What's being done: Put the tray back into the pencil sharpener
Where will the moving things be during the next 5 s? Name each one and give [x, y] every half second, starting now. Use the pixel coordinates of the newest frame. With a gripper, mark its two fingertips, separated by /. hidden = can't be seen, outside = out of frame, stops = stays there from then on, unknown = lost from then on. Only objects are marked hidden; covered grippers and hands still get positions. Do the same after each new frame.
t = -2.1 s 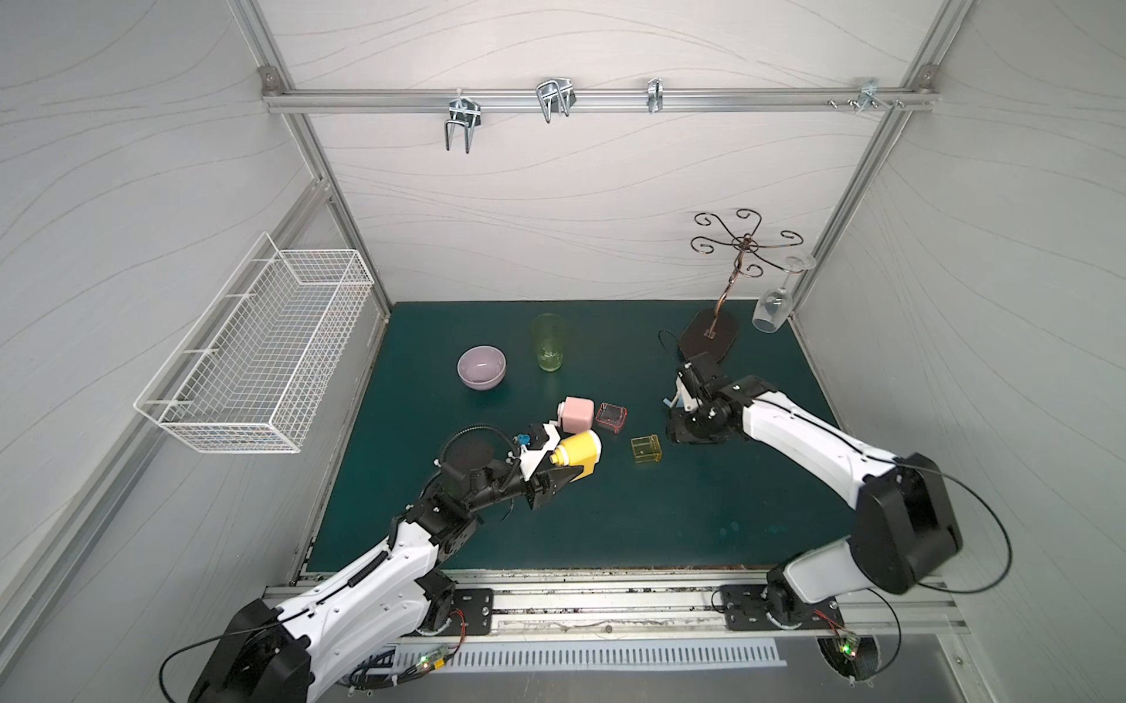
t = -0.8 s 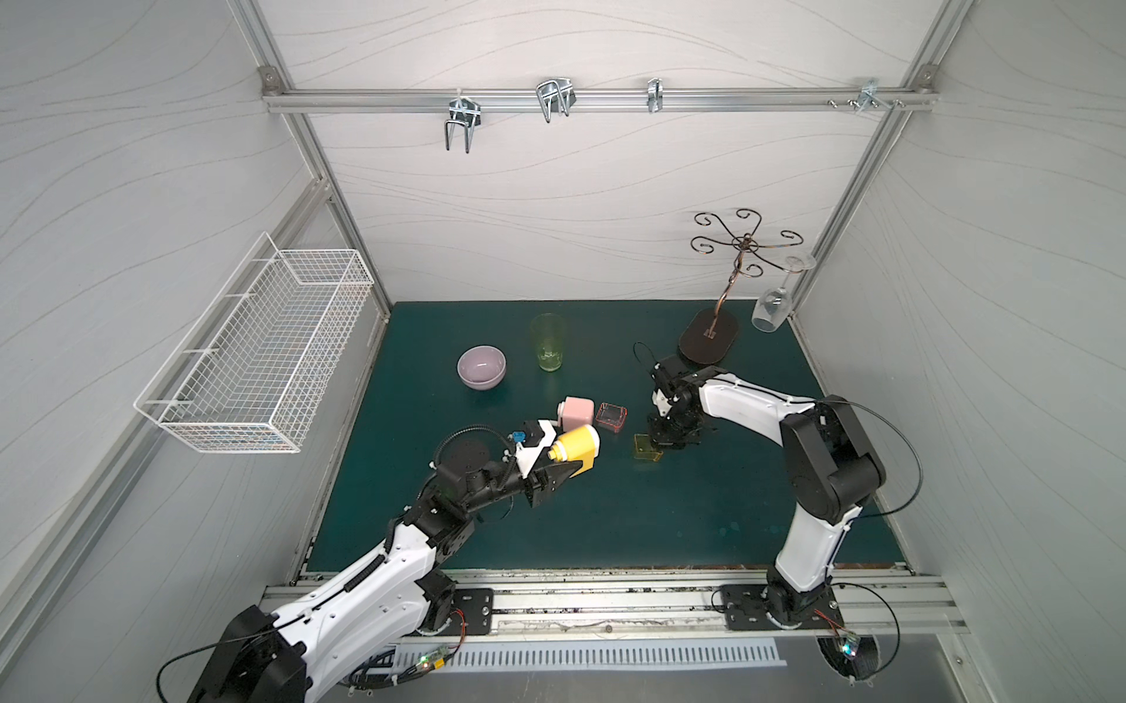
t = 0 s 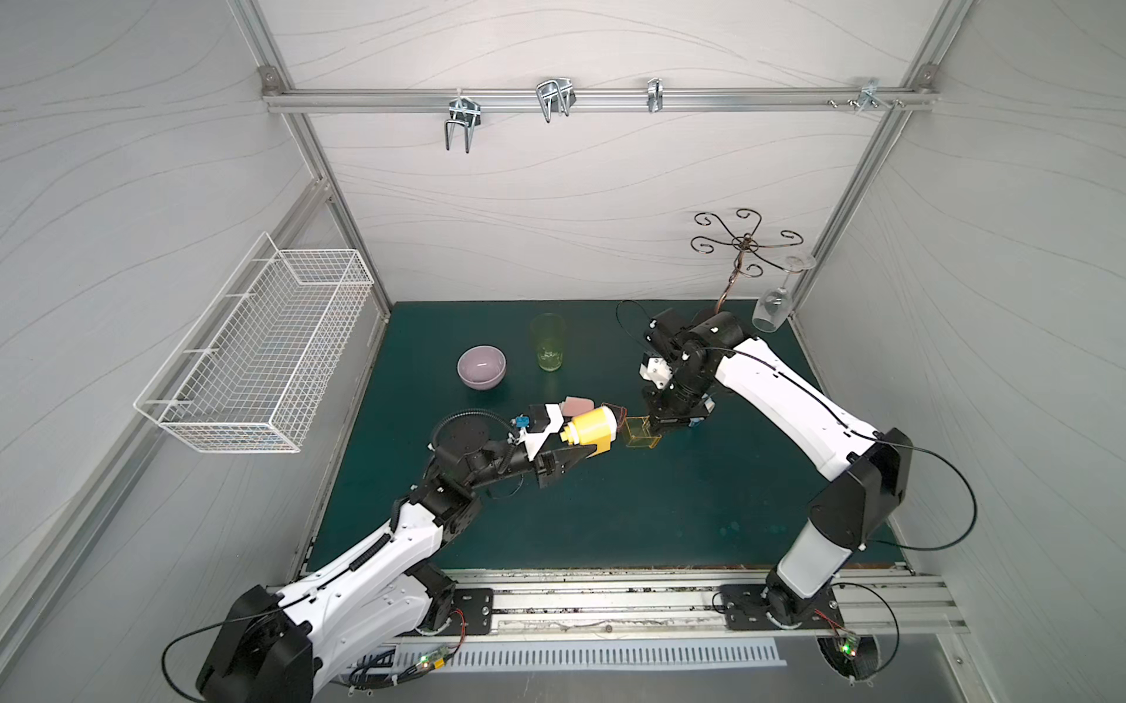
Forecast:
yellow pencil sharpener: [591, 431] [597, 432] [602, 432] [603, 430] [604, 426] [606, 421] [609, 422] [614, 429] [617, 437] [619, 447] [615, 435]
clear yellow tray: [642, 432] [640, 430] [639, 429] [639, 430] [640, 429] [637, 426] [637, 427] [637, 434] [632, 444] [633, 458] [629, 446]
left gripper: [596, 448]/[582, 424] [601, 449]/[588, 424] [606, 450]/[593, 425] [608, 449]/[595, 425] [609, 444]/[595, 420] [611, 437]/[597, 414] [613, 439]/[600, 415] [615, 446]/[605, 422] [617, 455]/[608, 430] [621, 465]/[610, 440] [619, 452]/[605, 428]
right gripper: [655, 431]/[649, 422] [652, 428]/[646, 419] [649, 425]/[644, 417] [650, 426]/[645, 417] [650, 426]/[645, 417] [647, 424]/[642, 415] [645, 426]/[639, 417] [643, 425]/[638, 417] [637, 414]/[632, 408] [647, 397]/[641, 390] [653, 409]/[648, 402]

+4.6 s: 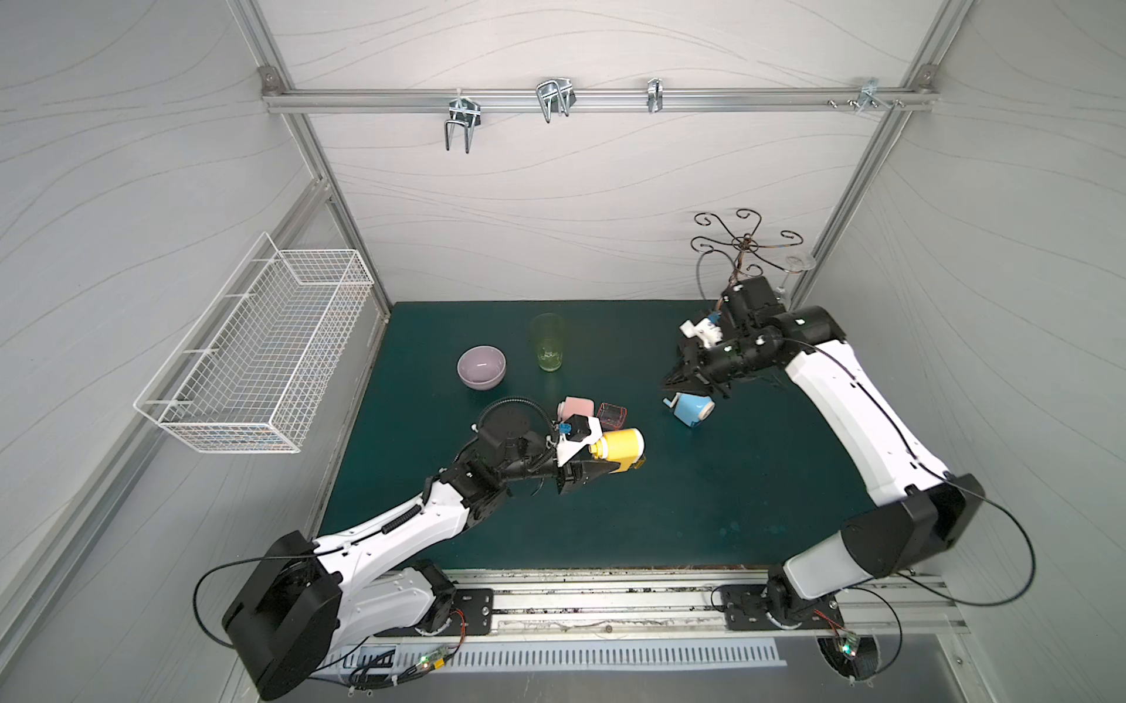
yellow pencil sharpener: [617, 448] [614, 432] [612, 420] [612, 425] [617, 449] [622, 464] [623, 466] [631, 465] [655, 441] [656, 428] [656, 423]
clear yellow tray: [632, 459] [628, 442] [626, 432] hidden hidden hidden hidden hidden hidden hidden hidden
left gripper: [619, 466]/[609, 441] [619, 448]/[604, 425] [619, 435]/[601, 413] [618, 440]/[602, 418] [620, 465]/[609, 442] [623, 480]/[614, 455] [626, 482]/[615, 455] [620, 480]/[602, 444] [588, 453]/[556, 420] [579, 440]/[538, 413] [579, 439]/[537, 413]
right gripper: [667, 390]/[662, 383] [649, 413]/[645, 406] [638, 423]/[635, 416] [652, 419]/[642, 408] [669, 438]/[651, 416] [639, 473]/[628, 445] [633, 479]/[621, 451] [642, 477]/[631, 451] [662, 450]/[655, 429] [663, 438]/[653, 417] [662, 435]/[653, 412]

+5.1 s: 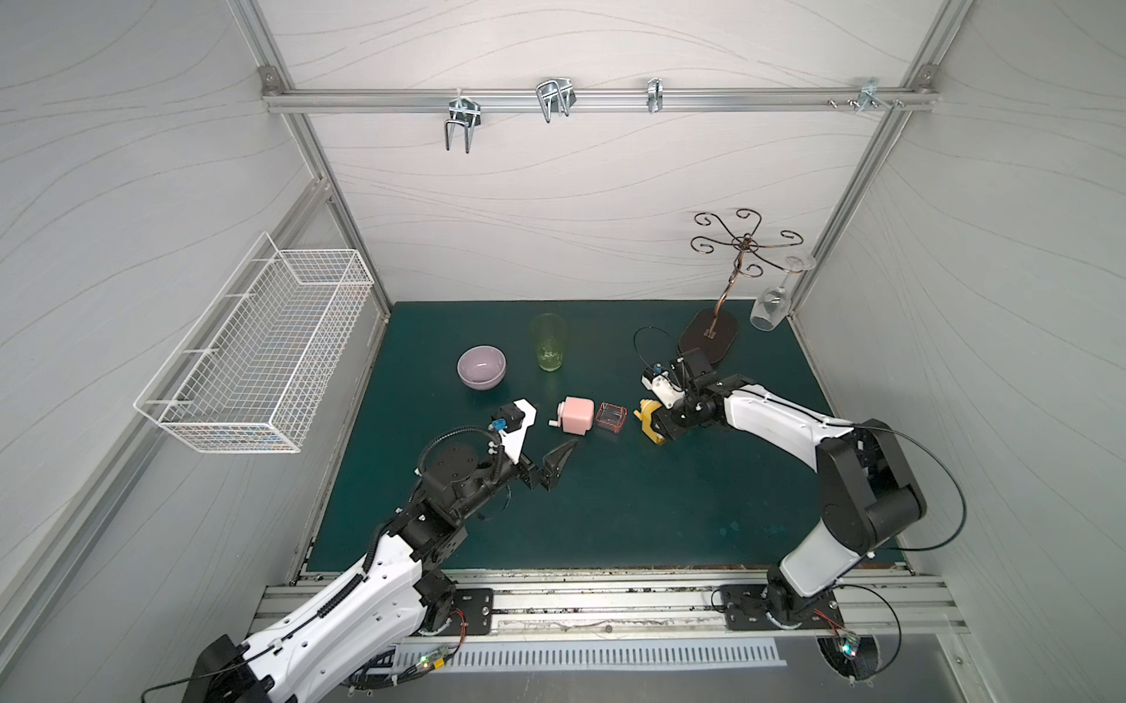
pink pencil sharpener: [575, 415] [575, 415] [575, 415] [575, 415] [574, 415] [572, 416] [573, 417] [585, 420] [593, 441] [592, 449] [586, 450]
left gripper: [579, 439]/[537, 413] [581, 439]/[540, 413] [584, 438]/[558, 404] [550, 417]/[541, 395] [530, 425]/[526, 404] [529, 429]/[526, 409] [528, 429]/[523, 410] [557, 439]/[524, 419] [571, 458]/[549, 426] [582, 470]/[568, 432] [588, 473]/[577, 436]
right gripper: [662, 434]/[653, 411] [663, 432]/[651, 408] [677, 422]/[658, 401] [623, 428]/[604, 410] [588, 426]/[575, 404] [578, 425]/[569, 404] [576, 426]/[569, 404] [588, 430]/[581, 409] [597, 451]/[591, 428] [597, 458]/[590, 435] [591, 460]/[584, 438]

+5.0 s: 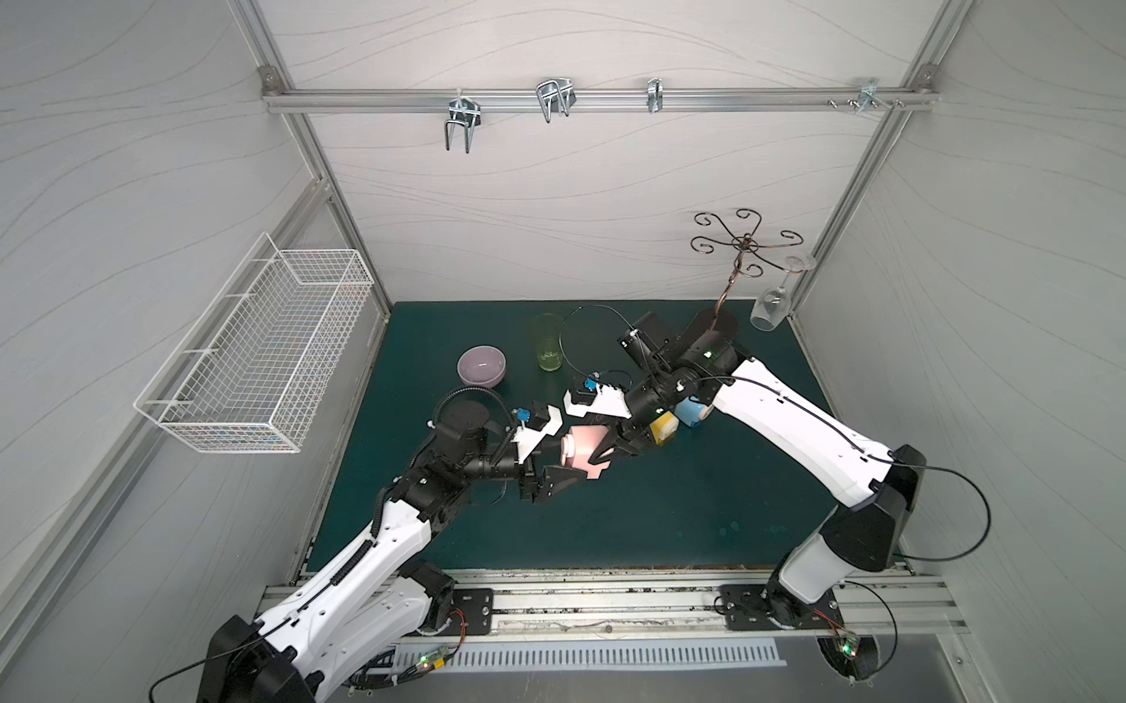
pink pencil sharpener: [586, 450] [586, 455] [582, 456] [557, 438] [538, 422] [535, 418] stops
clear pink tray: hidden hidden [611, 417] [611, 417] [611, 417] [609, 418] [609, 422] [609, 431] [603, 452] stops
left gripper: [588, 473]/[577, 436] [589, 473]/[578, 444] [586, 472]/[574, 446] [564, 452]/[547, 431] [548, 436]/[526, 417] [545, 432]/[523, 413] stops
right gripper: [591, 460]/[584, 438] [591, 467]/[584, 440] [624, 448]/[608, 429] [638, 419]/[619, 404] [621, 417]/[606, 404] [609, 426]/[595, 413] [609, 432]/[593, 420] [611, 441]/[593, 427] [607, 453]/[589, 441] [610, 453]/[597, 443] [612, 453]/[603, 445]

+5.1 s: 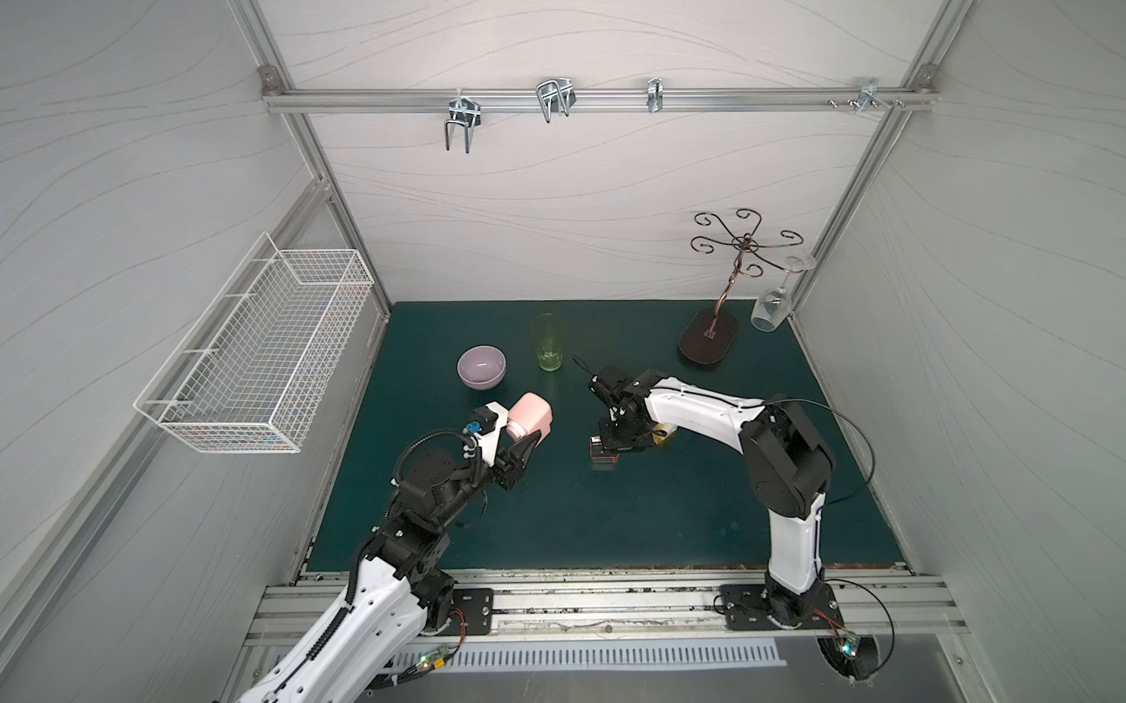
pink pencil sharpener: [530, 418] [531, 420] [558, 433] [578, 439] [582, 434] stops
clear pink tray: [603, 453] [603, 452] [614, 441] [622, 438] [621, 434] [620, 437] [617, 436] [614, 439] [609, 434] hidden hidden
left gripper: [540, 432]/[517, 413] [542, 434]/[519, 414] [565, 450]/[549, 426] [582, 457]/[569, 432] [586, 453]/[574, 427] [589, 448]/[577, 423] stops
right gripper: [612, 453]/[603, 445] [612, 451]/[603, 442] [624, 440]/[616, 431] [636, 436]/[629, 427] [635, 431]/[628, 422] [632, 433]/[625, 424] [629, 431]/[622, 422] [627, 432]/[619, 423] [626, 426]/[621, 417] stops

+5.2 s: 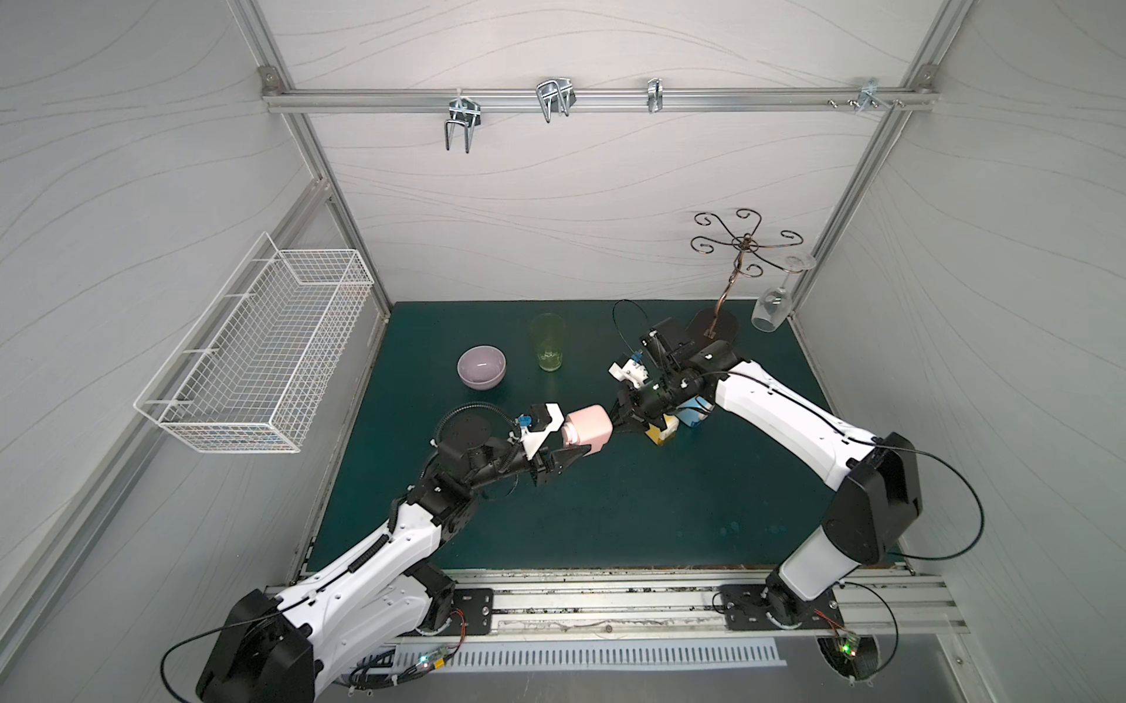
pink pencil sharpener: [588, 429] [589, 429] [593, 434] [596, 440] [595, 449] [603, 452] [613, 449] [605, 439] stops
left gripper: [591, 446]/[579, 422] [594, 446]/[580, 422] [596, 451]/[584, 426] [598, 458]/[588, 433] [597, 466]/[588, 441] [594, 467]/[577, 438] [573, 459]/[538, 425] [545, 439]/[501, 413] [537, 434]/[493, 413] [494, 415]/[456, 404] [466, 422]/[435, 404]
right gripper: [616, 425]/[611, 418] [639, 418]/[629, 404] [671, 412]/[661, 380] [632, 440]/[633, 404] [605, 463]/[600, 434] [609, 463]/[603, 438] [617, 458]/[613, 435] [605, 451]/[602, 427] [604, 455]/[598, 427] [705, 404]/[696, 378] [760, 436]/[755, 411]

